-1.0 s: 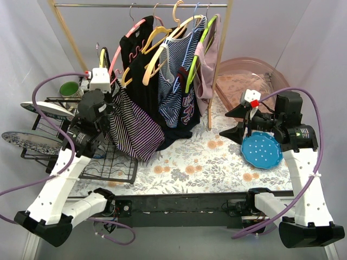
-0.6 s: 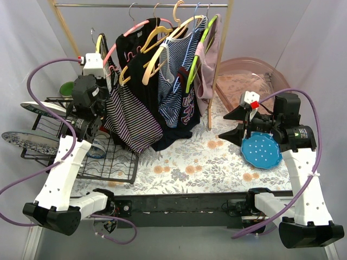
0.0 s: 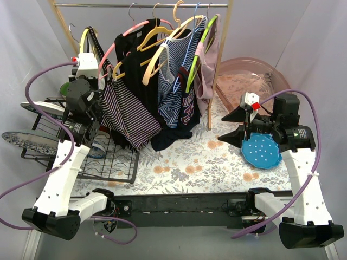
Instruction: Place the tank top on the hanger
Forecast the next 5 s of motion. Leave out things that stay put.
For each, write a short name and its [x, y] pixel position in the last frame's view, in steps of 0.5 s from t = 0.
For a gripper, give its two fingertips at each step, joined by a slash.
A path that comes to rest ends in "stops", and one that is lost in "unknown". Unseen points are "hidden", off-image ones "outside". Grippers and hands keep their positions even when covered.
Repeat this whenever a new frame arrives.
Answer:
black-and-white striped tank top: [123, 106] [116, 97] [119, 98] [125, 101] [125, 102] [125, 105] [124, 104] [123, 103] [122, 100] [126, 92] [127, 91]
yellow hanger with metal hook: [88, 54] [75, 38] [88, 38] [109, 46] [111, 48] [108, 53] [105, 52] [104, 53] [101, 50] [110, 41] [114, 40]
robot's left gripper: [79, 76]/[82, 76] [62, 67]/[66, 66] [82, 65]/[86, 64] [96, 64]/[99, 64] [95, 68]/[99, 68] [91, 68]/[95, 69] [89, 72]/[92, 72] [87, 72]/[91, 72] [85, 68]/[88, 68] [91, 53]/[95, 53] [98, 54]/[101, 54]
robot's right gripper: [217, 137]/[221, 119] [217, 137]/[221, 119] [217, 139]/[220, 122] [217, 140]/[220, 122] [217, 141]/[220, 124] [217, 142]/[219, 124] [217, 144]/[219, 126] stops

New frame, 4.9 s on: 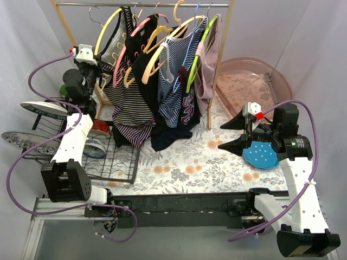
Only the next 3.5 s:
yellow hanger with metal hook: [114, 40] [115, 41] [117, 38] [120, 35] [120, 37] [116, 42] stops
robot's left gripper: [97, 54]/[100, 54] [99, 56]/[102, 57] [100, 51]/[103, 52] [103, 49]/[106, 49] [100, 49]/[112, 51] [77, 51]/[103, 51] [100, 76]/[119, 81] [110, 85]/[125, 90]
robot's right gripper: [218, 145]/[220, 127] [217, 144]/[220, 126] [218, 144]/[220, 126] [217, 143]/[220, 126] [218, 142]/[221, 125] [222, 134]/[229, 117] [249, 102]/[273, 94] [268, 92]/[296, 89]

